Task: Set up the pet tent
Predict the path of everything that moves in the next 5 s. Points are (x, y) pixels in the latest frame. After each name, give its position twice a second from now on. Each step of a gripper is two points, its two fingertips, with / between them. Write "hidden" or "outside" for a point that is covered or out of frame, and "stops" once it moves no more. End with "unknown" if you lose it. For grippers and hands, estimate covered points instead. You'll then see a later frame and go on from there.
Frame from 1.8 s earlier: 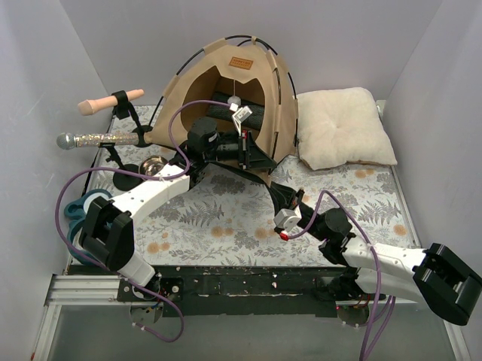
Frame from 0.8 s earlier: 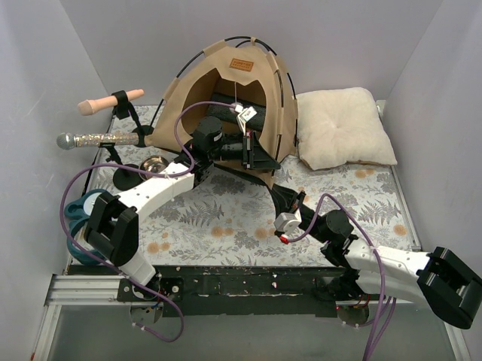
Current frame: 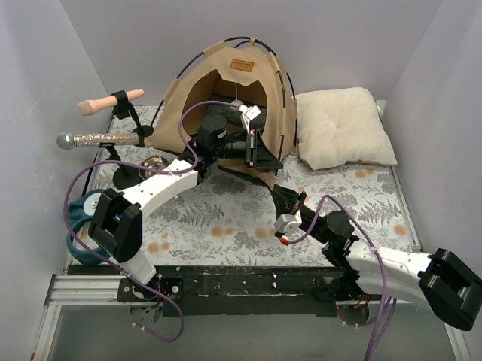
tan fabric pet tent: (230, 111) (230, 112) (229, 113) (228, 115) (228, 116) (227, 117) (226, 117) (228, 122) (230, 134) (232, 147) (232, 154)
robot's left gripper: (283, 164)/(283, 164) (281, 165)/(282, 165) (280, 168)/(280, 168) (277, 171)/(278, 171) (276, 173)/(276, 173) (273, 175)/(274, 176) (271, 176)/(271, 176) (264, 170)/(272, 172) (239, 144)/(245, 156) (185, 130)/(202, 139) (180, 157)/(197, 163)
robot's right gripper: (267, 185)/(267, 185) (267, 185)/(267, 185) (266, 187)/(266, 187) (265, 190)/(265, 190) (264, 191)/(264, 191) (262, 193)/(262, 193) (262, 191)/(262, 191) (264, 195)/(264, 195) (277, 207)/(282, 201) (282, 213)/(293, 197) (281, 176)/(285, 171)

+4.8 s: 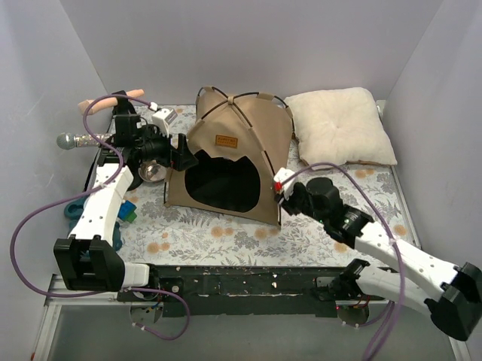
tan fabric pet tent: (233, 156) (231, 148) (230, 139) (229, 132) (229, 132) (229, 132) (229, 132) (229, 132) (224, 134) (220, 135) (216, 132)
fluffy cream cushion: (341, 127) (340, 127) (338, 128) (336, 135) (336, 170) (337, 185) (337, 185) (338, 185) (333, 182) (313, 189) (268, 203)
robot's left gripper: (180, 153)/(198, 161) (182, 144)/(197, 149) (172, 119)/(193, 126) (177, 113)/(195, 121) (223, 131)/(236, 144) (267, 187)/(283, 192) (283, 205)/(304, 208) (301, 206)/(318, 211) (321, 205)/(321, 206) (302, 211)/(302, 212) (265, 229)/(265, 230)
robot's right gripper: (276, 196)/(282, 187) (270, 150)/(274, 144) (316, 133)/(332, 120) (328, 159)/(329, 158) (320, 204)/(331, 198) (371, 185)/(391, 183) (376, 197)/(394, 195) (370, 201)/(375, 200) (374, 188)/(374, 188) (353, 190)/(353, 190) (283, 215)/(283, 215)

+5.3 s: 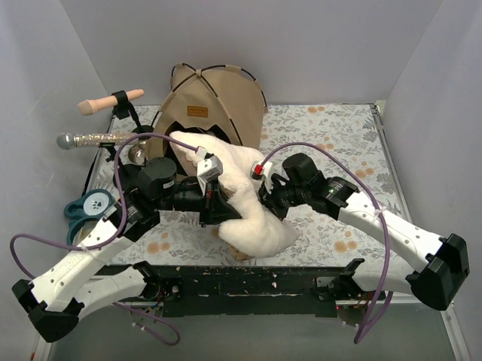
tan fabric pet tent: (207, 127) (208, 128) (209, 127) (229, 119) (232, 120) (232, 119) (231, 118) (231, 118) (233, 118) (242, 119) (243, 120)
fluffy cream cushion: (235, 193) (208, 196) (216, 180) (232, 177) (239, 175) (237, 182) (232, 193) (232, 194) (233, 191) (242, 174) (243, 168)
robot's left gripper: (244, 216)/(244, 217) (234, 221)/(234, 223) (221, 195)/(222, 197) (205, 185)/(206, 186) (238, 187)/(238, 188) (201, 182)/(212, 186) (181, 183)/(199, 180) (172, 186)/(193, 180) (184, 219)/(201, 206) (229, 160)/(230, 160) (242, 160)/(244, 161)
robot's right gripper: (256, 215)/(256, 215) (229, 226)/(229, 226) (240, 183)/(240, 183) (260, 188)/(260, 188) (266, 190)/(266, 190) (267, 187)/(267, 187) (269, 188)/(269, 188) (270, 188)/(270, 188) (270, 189)/(270, 189) (268, 186)/(268, 186) (270, 184)/(270, 184)

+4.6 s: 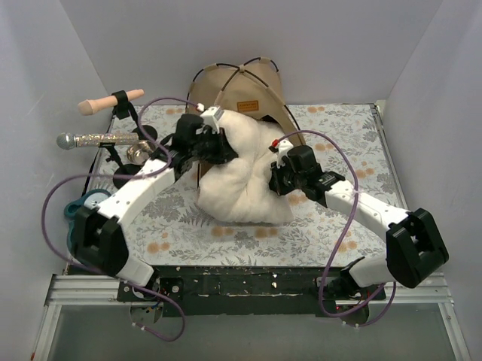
fluffy cream cushion: (244, 169) (242, 167) (241, 165) (239, 164) (239, 162) (239, 160) (240, 152) (241, 149) (239, 151) (238, 153) (243, 155)
robot's left gripper: (238, 156)/(239, 157) (238, 158)/(247, 160) (213, 141)/(234, 148) (202, 150)/(220, 167) (188, 173)/(208, 186) (216, 177)/(217, 178) (226, 147)/(227, 148) (217, 141)/(234, 159) (217, 141)/(235, 162) (176, 133)/(200, 138) (181, 138)/(203, 140)
robot's right gripper: (269, 185)/(269, 185) (270, 182)/(270, 182) (274, 166)/(274, 166) (264, 163)/(280, 154) (279, 193)/(293, 179) (268, 180)/(268, 180) (264, 149)/(264, 149) (263, 160)/(274, 146) (259, 172)/(263, 162) (264, 161)/(264, 161) (268, 159)/(274, 143)

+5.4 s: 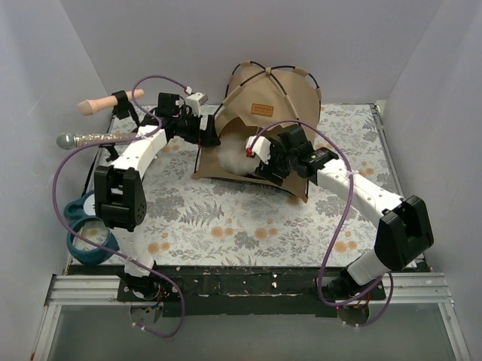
stainless steel bowl: hidden (142, 153) (142, 153) hidden hidden (174, 147) hidden hidden (78, 230) (75, 237) (83, 237)
robot's left gripper: (203, 137)/(220, 143) (173, 119)/(191, 130) (161, 141)/(182, 153) (154, 156)/(171, 170) (154, 156)/(160, 161) (182, 156)/(182, 157) (179, 164)/(180, 165) (134, 210)/(135, 211) (103, 235)/(104, 235) (97, 232)/(98, 232) (99, 237)/(114, 243)
robot's right gripper: (267, 176)/(273, 158) (275, 192)/(279, 175) (269, 195)/(270, 188) (281, 197)/(282, 192) (277, 191)/(278, 185) (272, 187)/(273, 181) (272, 190)/(274, 183) (273, 193)/(275, 185) (268, 195)/(269, 188) stops

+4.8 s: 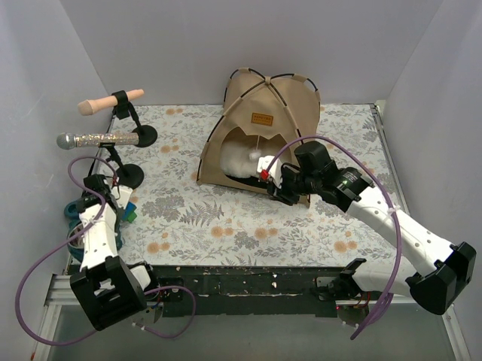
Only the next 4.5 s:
stainless steel bowl: (83, 237) (85, 238) (85, 238) (84, 237) hidden hidden hidden (96, 227) hidden hidden
robot's left gripper: (103, 236)/(105, 236) (96, 228)/(118, 235) (102, 235)/(107, 237) (99, 242)/(103, 244) (94, 226)/(106, 230) (97, 239)/(103, 240) (78, 223)/(104, 232) (84, 195)/(112, 203) (141, 160)/(166, 168) (144, 140)/(171, 142)
robot's right gripper: (269, 197)/(270, 189) (269, 199)/(270, 191) (267, 201)/(268, 193) (268, 201)/(269, 193) (269, 202)/(270, 193) (269, 202)/(271, 193) (270, 202)/(272, 192) (270, 196)/(276, 178) (296, 173)/(314, 153) (329, 167)/(353, 158)

